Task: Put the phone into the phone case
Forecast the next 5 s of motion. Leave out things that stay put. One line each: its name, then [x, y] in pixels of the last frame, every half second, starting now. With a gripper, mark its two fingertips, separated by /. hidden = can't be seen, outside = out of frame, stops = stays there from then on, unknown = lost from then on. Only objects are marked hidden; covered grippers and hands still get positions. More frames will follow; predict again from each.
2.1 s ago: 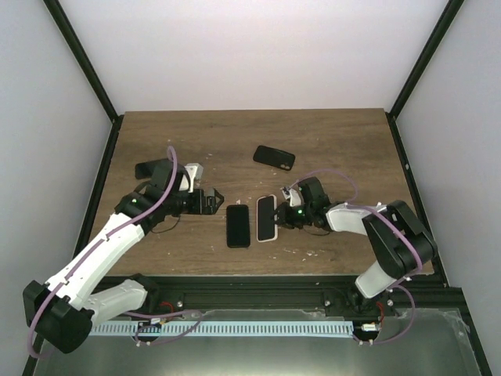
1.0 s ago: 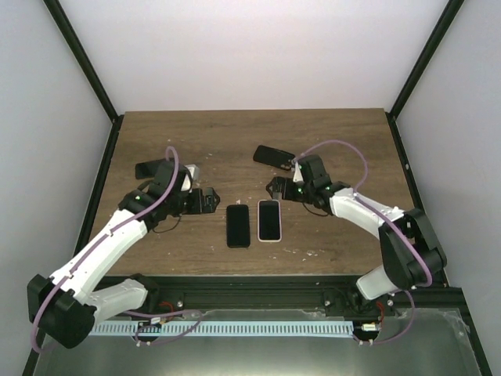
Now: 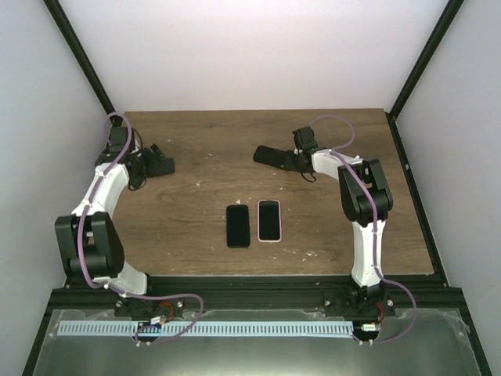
black phone case: [274, 157] [273, 160] [227, 192] [207, 209] [201, 212] stops
black phone: [155, 168] [155, 168] [155, 168] [155, 168] [155, 168] [158, 173] [162, 179] stops
robot's left gripper: [144, 175]/[164, 157] [129, 166]/[148, 149] [122, 161]/[138, 143] [130, 155]/[144, 138] [134, 156]/[147, 139] [142, 168]/[156, 151] [150, 182]/[168, 167] [150, 182]/[173, 173] [151, 179]/[174, 174] stops
robot's right gripper: [289, 163]/[295, 164] [294, 163]/[294, 163] [249, 178]/[250, 178] [223, 200]/[223, 199] [211, 197]/[212, 195] [209, 193]/[221, 178] [225, 190]/[240, 175] [228, 188]/[249, 173] [230, 186]/[251, 171] [232, 186]/[254, 172] [235, 185]/[257, 171]

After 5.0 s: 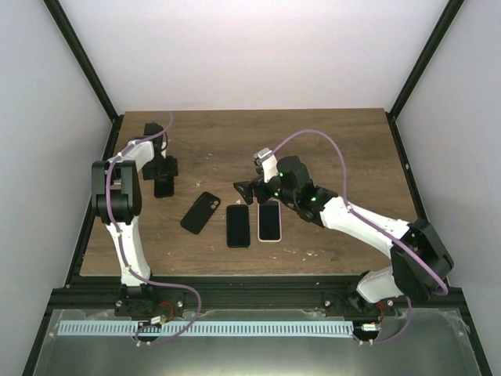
black phone: [164, 179] [176, 184] [195, 195] [201, 208] [202, 210] [201, 211] [201, 212] [200, 213] [200, 214] [202, 215] [205, 215]
robot's left gripper: [154, 177]/[173, 174] [167, 180]/[186, 178] [186, 189]/[206, 191] [191, 203]/[210, 207] [193, 200]/[211, 207] [193, 199]/[211, 207] [192, 199]/[211, 208] [191, 203]/[210, 211] [191, 204]/[210, 211] [193, 204]/[215, 212] [198, 204]/[220, 211]
robot's right gripper: [235, 184]/[257, 170] [238, 184]/[260, 170] [245, 180]/[269, 165] [250, 180]/[273, 166] [251, 180]/[275, 166] [255, 180]/[279, 166] [256, 180]/[280, 167] stops

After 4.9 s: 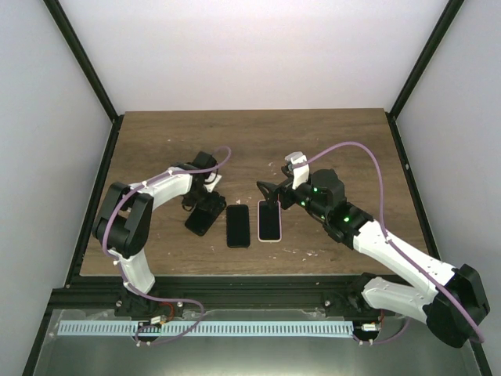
black phone case: [205, 215] [206, 215] [208, 215] [209, 215] [211, 216] [212, 217] [212, 218] [214, 218] [218, 220] stops
black phone: [205, 215] [206, 215] [208, 215] [209, 215] [211, 216] [212, 217] [212, 218] [214, 218] [218, 220] stops
robot's left gripper: [198, 204]/[219, 211] [200, 202]/[222, 209] [201, 202]/[223, 210] [203, 203]/[224, 211] [205, 204]/[226, 212] [205, 207]/[230, 210] [188, 211]/[207, 202] [200, 217]/[209, 210] [209, 227]/[217, 220] [201, 219]/[207, 213] [188, 218]/[199, 206]
robot's right gripper: [258, 182]/[282, 168] [260, 181]/[285, 167] [261, 180]/[286, 166] [261, 180]/[286, 166] [261, 180]/[286, 166] [259, 183]/[282, 171] [235, 198]/[245, 197] [217, 218]/[224, 218] [224, 223]/[232, 224] [234, 221]/[242, 222] [221, 216]/[233, 218]

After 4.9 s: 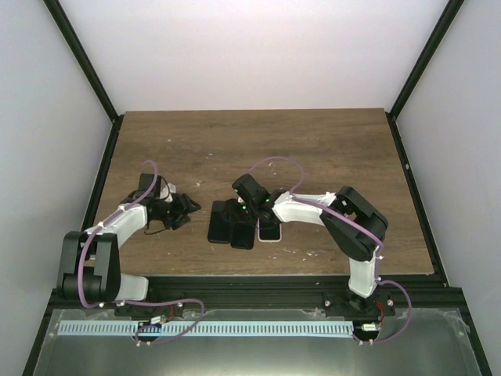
black phone case: [222, 222] [215, 220] [216, 217] [216, 215] [214, 214] [211, 212] [210, 211] [212, 213] [218, 202] stops
black phone: [222, 222] [215, 219] [216, 216] [216, 215] [214, 214] [211, 212] [210, 211] [212, 212] [218, 202] stops
robot's left gripper: [190, 217]/[200, 206] [188, 222]/[197, 212] [196, 224]/[200, 221] [198, 224]/[206, 216] [202, 221]/[206, 216] [200, 219]/[203, 216] [199, 218]/[202, 215] [199, 215]/[205, 209] [194, 190]/[203, 180] [201, 183]/[201, 181] [208, 190]/[207, 187]
robot's right gripper: [221, 215]/[233, 217] [214, 214]/[227, 217] [212, 211]/[225, 213] [218, 213]/[229, 215] [214, 212]/[226, 214] [209, 208]/[220, 212] [209, 211]/[214, 213] [214, 213]/[216, 214] [222, 202]/[224, 203] [228, 205]/[228, 205] [228, 205]/[227, 205]

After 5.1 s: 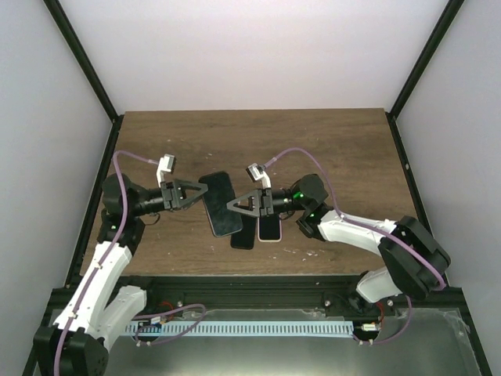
black phone case: [221, 204] [221, 204] [221, 204] [221, 203] [221, 203] [222, 193] [222, 184] [222, 184] [223, 185] [222, 194] [223, 197]
black phone: [221, 204] [221, 203] [221, 203] [221, 202] [221, 202] [222, 192] [222, 183] [222, 183] [223, 184] [222, 193] [223, 197]
robot's left gripper: [209, 191]/[207, 188] [207, 187]/[207, 187] [208, 187]/[208, 186] [206, 184]/[205, 183] [206, 184]/[206, 183] [208, 191]/[208, 187] [212, 202]/[212, 198] [213, 201]/[213, 200] [213, 203]/[214, 201] [215, 195]/[216, 192] [216, 190]/[216, 189]
robot's right gripper: [228, 205]/[227, 205] [229, 204]/[228, 204] [228, 204]/[227, 205] [228, 204]/[228, 204] [228, 204]/[227, 204] [227, 192]/[227, 193] [229, 185]/[229, 186] [228, 184]/[229, 185] [229, 186]/[229, 187] [229, 195]/[229, 195] [229, 199]/[229, 200]

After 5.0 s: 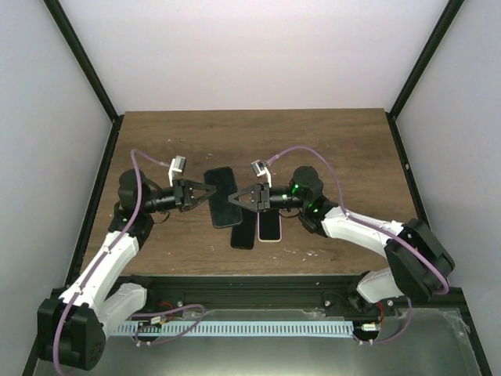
black phone case: [223, 197] [224, 195] [225, 192] [225, 190] [224, 203] [226, 209] [230, 209] [232, 200] [235, 194] [241, 196] [267, 206]
black phone: [223, 197] [224, 194] [225, 192] [225, 190] [224, 203] [226, 209] [230, 209] [232, 200] [235, 194] [241, 196] [267, 206]
robot's left gripper: [216, 190]/[216, 189] [216, 185]/[216, 184] [217, 182]/[217, 181] [217, 183]/[217, 183] [217, 194]/[217, 194] [221, 202]/[221, 202] [221, 201]/[222, 199] [221, 210]/[222, 208] [220, 213]/[221, 212] [219, 214]/[222, 210] [211, 202]/[222, 197]
robot's right gripper: [229, 199]/[229, 200] [236, 210]/[236, 212] [238, 212]/[239, 213] [239, 213]/[239, 213] [241, 194]/[246, 195] [233, 189]/[234, 190] [237, 187]/[238, 188] [243, 178]/[244, 179] [245, 173]/[246, 175] [248, 176]/[249, 177] [287, 187]/[288, 188]

